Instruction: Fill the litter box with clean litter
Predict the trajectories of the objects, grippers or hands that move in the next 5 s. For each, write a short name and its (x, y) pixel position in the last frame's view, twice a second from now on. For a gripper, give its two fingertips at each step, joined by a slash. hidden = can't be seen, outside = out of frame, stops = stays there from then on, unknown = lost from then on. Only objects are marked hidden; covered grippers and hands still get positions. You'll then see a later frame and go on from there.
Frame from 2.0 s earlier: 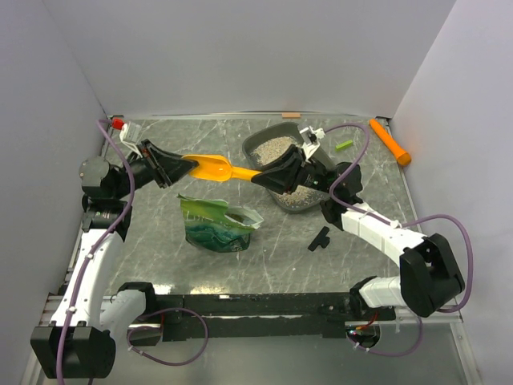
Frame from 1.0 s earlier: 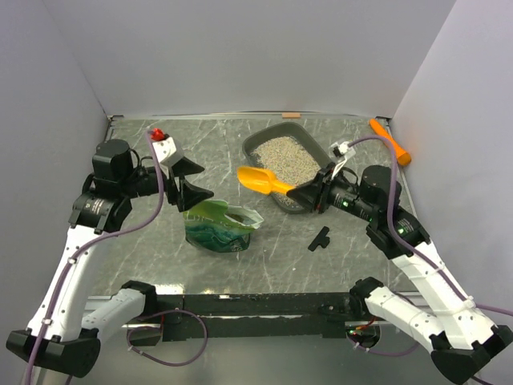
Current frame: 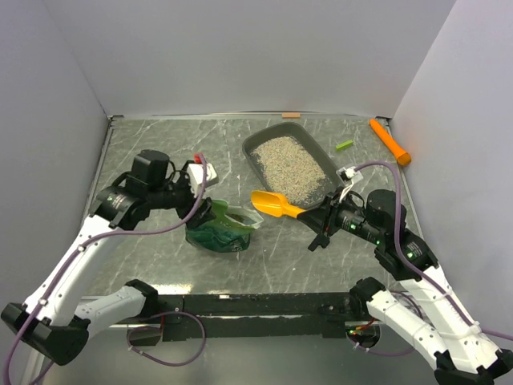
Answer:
orange plastic scoop: (278, 205) (279, 205) (275, 190) (259, 205) (252, 207) (239, 210) (232, 213) hidden hidden (241, 220) (257, 220)
robot's left gripper: (204, 193)/(215, 217) (197, 200)/(197, 200) (197, 206)/(197, 206) (198, 207)/(198, 207) (207, 208)/(207, 208) (205, 209)/(205, 209) (202, 207)/(202, 207) (210, 209)/(210, 209) (215, 211)/(215, 211) (219, 212)/(219, 212) (220, 213)/(220, 213)
robot's right gripper: (298, 215)/(303, 212) (299, 214)/(304, 211) (297, 198)/(301, 193) (279, 206)/(284, 202) (273, 206)/(278, 201) (249, 206)/(254, 202) (239, 211)/(244, 207) (237, 219)/(241, 218) (242, 224)/(245, 223) (257, 220)/(259, 220) (276, 221)/(278, 220)

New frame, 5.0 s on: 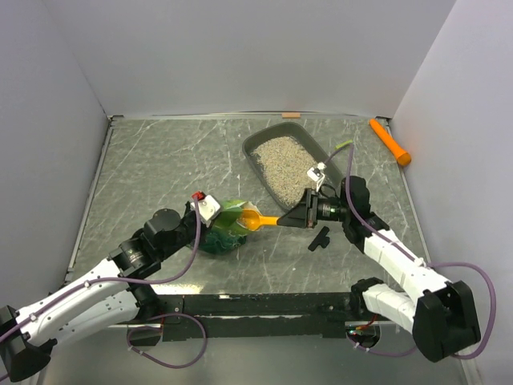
orange plastic scoop: (257, 220) (260, 225) (264, 226) (267, 226) (270, 226) (272, 225) (277, 217) (285, 199) (298, 179) (301, 173) (297, 165)
robot's right gripper: (277, 221)/(278, 221) (282, 229)/(283, 230) (287, 233)/(288, 235) (292, 236)/(293, 238) (295, 239)/(296, 240) (297, 237)/(298, 240) (301, 229)/(301, 232) (306, 215)/(305, 218) (310, 193)/(310, 196) (313, 187)/(315, 191) (310, 179)/(315, 182)

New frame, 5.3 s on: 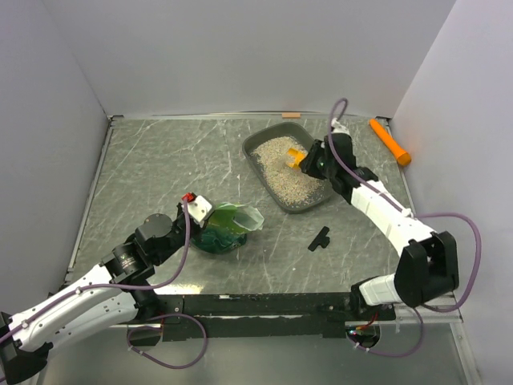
orange plastic scoop: (295, 160) (287, 157) (285, 165) (277, 202) (268, 218) (257, 218) hidden hidden hidden hidden (247, 226)
robot's right gripper: (301, 165)/(307, 167) (291, 164)/(298, 163) (293, 172)/(300, 169) (296, 211)/(301, 208) (291, 225)/(296, 222) (277, 218)/(282, 216) (257, 217)/(262, 215) (238, 225)/(242, 224) (234, 229)/(238, 229) (246, 229)/(248, 230) (267, 229)/(268, 229)

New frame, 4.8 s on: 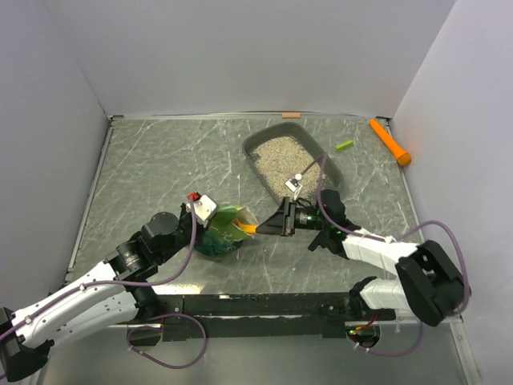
orange plastic scoop: (241, 227) (254, 225) (262, 227) (265, 230) (270, 230) (277, 221) (289, 199) (300, 177) (306, 177) (321, 171) (308, 161)
robot's right gripper: (256, 229)/(257, 230) (277, 230)/(278, 230) (286, 237)/(287, 237) (291, 243)/(291, 244) (294, 244)/(294, 245) (299, 233)/(300, 236) (306, 210)/(307, 214) (311, 185)/(311, 190) (313, 186)/(316, 191) (326, 178)/(332, 181) (309, 173)/(317, 174)

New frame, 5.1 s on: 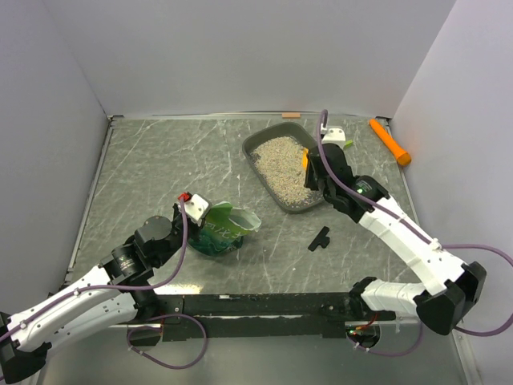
orange plastic scoop: (306, 160) (291, 173) (268, 207) (260, 220) (246, 222) (243, 221) (240, 226) (238, 230) (237, 232) (245, 233) (255, 233)
robot's left gripper: (209, 207)/(209, 207) (209, 207)/(209, 207) (208, 207)/(208, 207) (208, 207)/(208, 207) (212, 210)/(212, 210) stops
robot's right gripper: (309, 173)/(317, 173) (302, 186)/(309, 184) (291, 217)/(296, 214) (281, 224)/(286, 221) (260, 221)/(265, 220) (246, 220)/(252, 219) (234, 235)/(239, 234) (232, 238)/(236, 238) (235, 238)/(237, 239) (250, 240)/(252, 240) (268, 242)/(269, 242)

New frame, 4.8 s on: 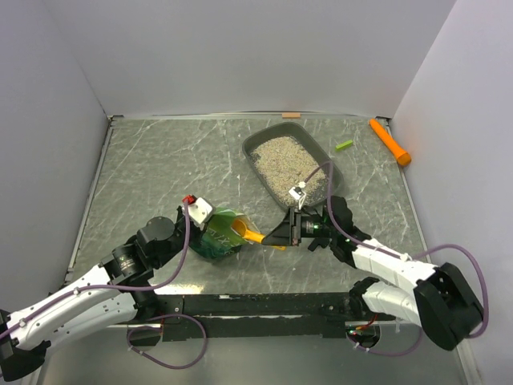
orange plastic scoop: (252, 233) (259, 233) (264, 235) (269, 236) (274, 235) (280, 222) (290, 196) (300, 179) (310, 177) hidden (308, 157)
robot's left gripper: (213, 213)/(213, 213) (214, 213)/(214, 213) (216, 214)/(216, 214) (216, 214)/(216, 214) (212, 211)/(212, 211) (206, 207)/(206, 207) (205, 207)/(205, 207) stops
robot's right gripper: (261, 241)/(263, 241) (274, 243)/(275, 243) (282, 246)/(283, 246) (287, 251)/(288, 252) (292, 251)/(293, 253) (295, 241)/(295, 244) (301, 212)/(301, 216) (305, 189)/(306, 194) (309, 187)/(313, 191) (311, 180)/(318, 182) (303, 181)/(310, 178)

